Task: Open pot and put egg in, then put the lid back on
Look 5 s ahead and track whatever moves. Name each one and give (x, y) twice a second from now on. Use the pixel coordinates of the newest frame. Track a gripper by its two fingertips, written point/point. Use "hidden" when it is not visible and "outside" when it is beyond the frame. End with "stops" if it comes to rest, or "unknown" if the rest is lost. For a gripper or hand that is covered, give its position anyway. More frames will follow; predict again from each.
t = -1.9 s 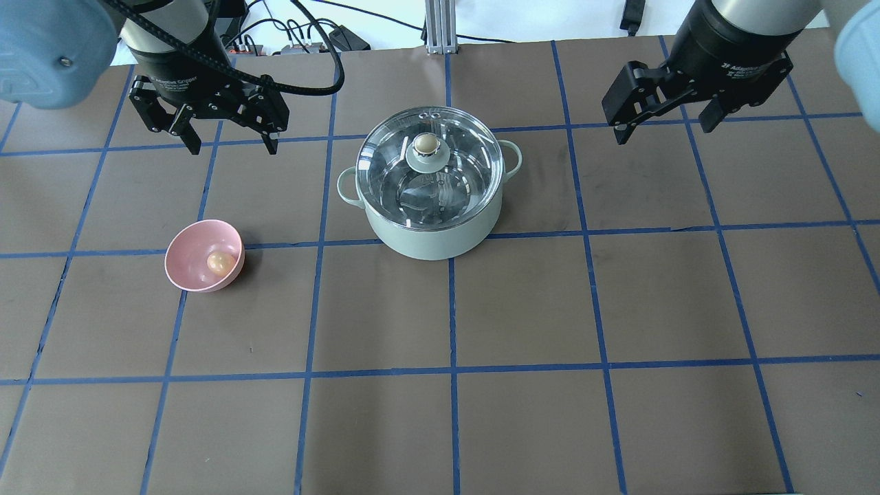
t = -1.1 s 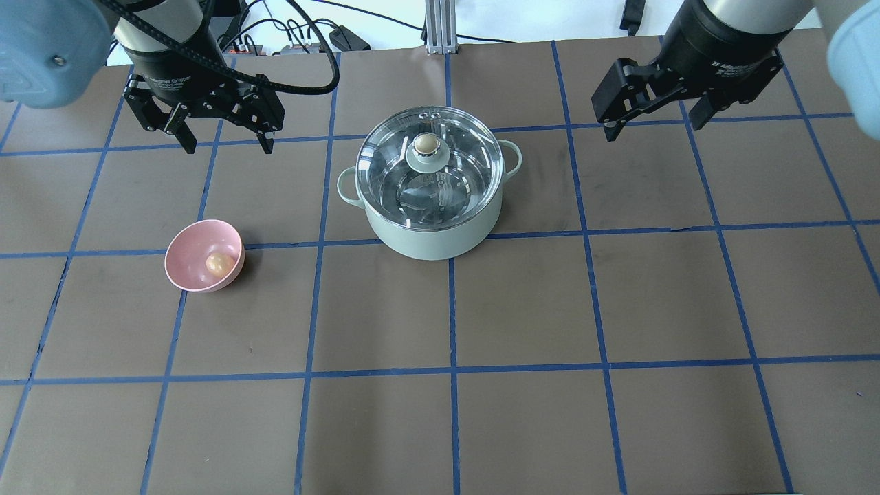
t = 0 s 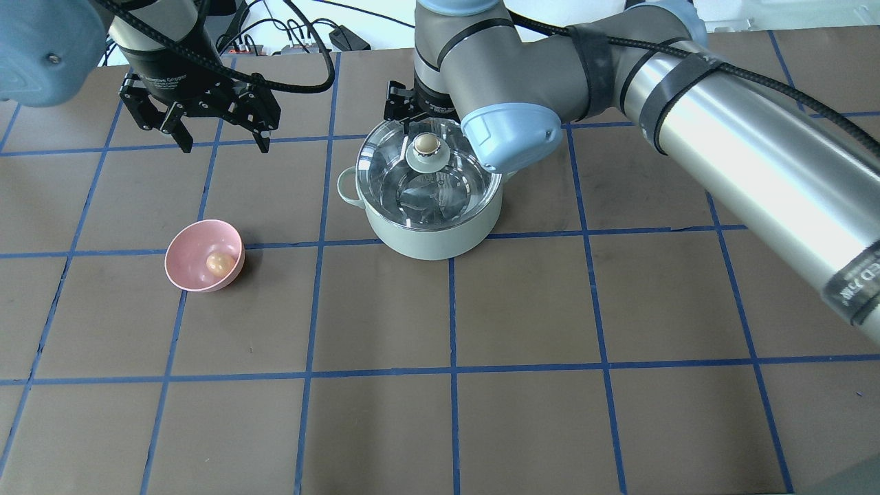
glass pot lid: (429, 168) (429, 168) (429, 168) (429, 168) (423, 169) (422, 168) (480, 150) (598, 138) (694, 136) (762, 138) (808, 151)
robot's left gripper: (193, 148)/(264, 148) (193, 148)/(264, 148) (193, 148)/(263, 148) (193, 148)/(263, 148) (193, 148)/(263, 148) (193, 148)/(264, 148) (201, 140)/(271, 141) (268, 119)/(330, 122) (288, 124)/(349, 130) (194, 193)/(250, 192) (179, 235)/(230, 235)
robot's right gripper: (404, 126)/(462, 135) (408, 131)/(462, 142) (405, 135)/(457, 147) (398, 142)/(447, 153) (403, 145)/(432, 151) (397, 143)/(427, 149) (444, 125)/(475, 129) (565, 116)/(597, 115) (659, 117)/(693, 115) (743, 115)/(782, 112) (773, 127)/(814, 125)

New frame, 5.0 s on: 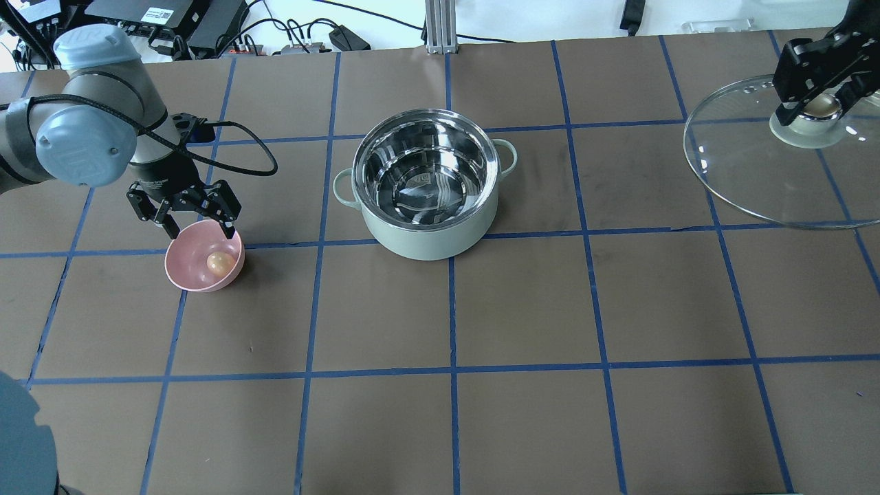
brown egg: (219, 261) (219, 261) (217, 264) (215, 267) (213, 268) (231, 252) (266, 219) (301, 186) (393, 164) (431, 167) (435, 177)
robot's left gripper: (179, 235)/(230, 235) (180, 254)/(226, 254) (190, 263)/(234, 263) (198, 267)/(236, 266) (207, 269)/(231, 269) (204, 268)/(227, 268) (191, 251)/(215, 251) (271, 184)/(298, 188) (396, 155)/(422, 160) (422, 158)/(446, 165) (425, 170)/(450, 177)

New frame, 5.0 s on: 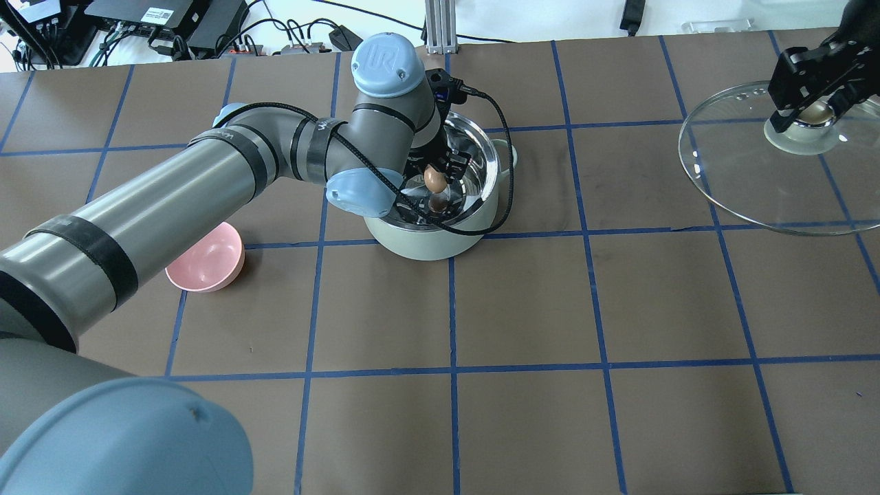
glass pot lid: (803, 157) (802, 151) (766, 146) (622, 141) (494, 143) (440, 159) (424, 168) stops
brown egg: (435, 177) (453, 179) (466, 180) stops
robot's left gripper: (425, 170)/(450, 177) (409, 157)/(458, 172) (317, 186)/(381, 201) (235, 206)/(304, 213) (190, 199)/(259, 197) stops
robot's right gripper: (767, 134)/(807, 131) (768, 133)/(807, 130) (752, 116)/(792, 114) (619, 95)/(657, 97) (472, 111)/(505, 117) (417, 129)/(449, 135) (402, 140)/(432, 143) (395, 136)/(425, 139) (396, 139)/(426, 142) (397, 143)/(426, 146) (398, 146)/(427, 149)

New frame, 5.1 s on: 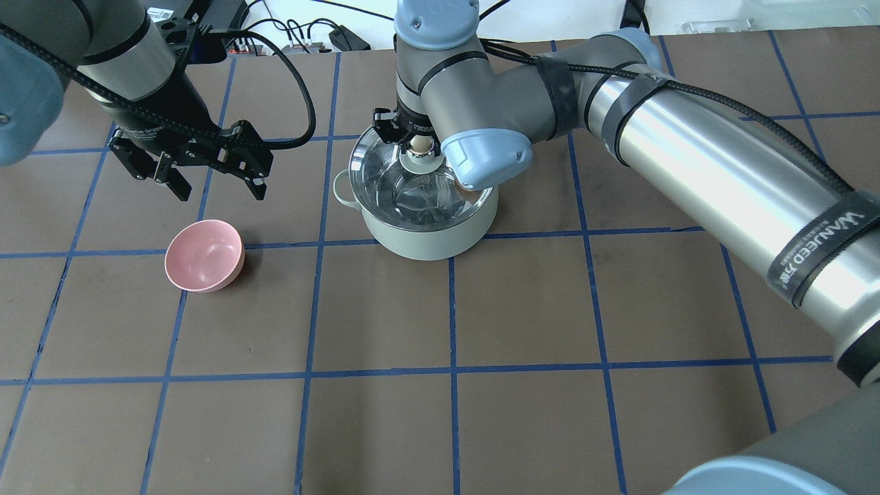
robot's right gripper: (398, 147)/(427, 150) (398, 146)/(427, 149) (399, 145)/(428, 148) (399, 145)/(429, 148) (397, 146)/(427, 149) (396, 139)/(441, 142) (475, 100)/(535, 100) (611, 105)/(682, 98) (637, 129)/(713, 118) (624, 132)/(698, 122) (619, 134)/(693, 123)

